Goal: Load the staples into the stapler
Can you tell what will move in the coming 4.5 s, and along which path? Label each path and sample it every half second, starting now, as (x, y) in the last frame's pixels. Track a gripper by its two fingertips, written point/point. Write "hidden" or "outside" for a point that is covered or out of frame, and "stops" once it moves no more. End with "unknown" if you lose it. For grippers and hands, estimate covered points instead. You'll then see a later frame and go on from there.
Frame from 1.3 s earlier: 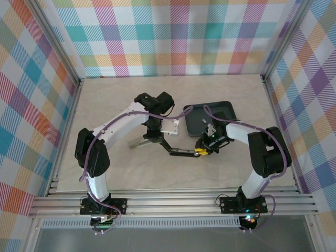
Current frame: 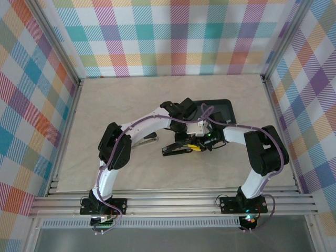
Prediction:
robot's left gripper: (188, 140)/(188, 143) (189, 141)/(189, 144) (189, 141)/(189, 148) (187, 129)/(191, 140) (163, 131)/(171, 139) (161, 130)/(171, 136) (156, 123)/(167, 129) (109, 108)/(129, 108) (100, 128)/(119, 125) (101, 125)/(119, 122)
robot's right gripper: (188, 145)/(191, 147) (194, 145)/(198, 149) (200, 146)/(204, 150) (197, 138)/(202, 143) (187, 139)/(193, 142) (188, 142)/(192, 145) (187, 140)/(193, 143) (202, 120)/(219, 122) (216, 128)/(233, 127) (219, 124)/(237, 122)

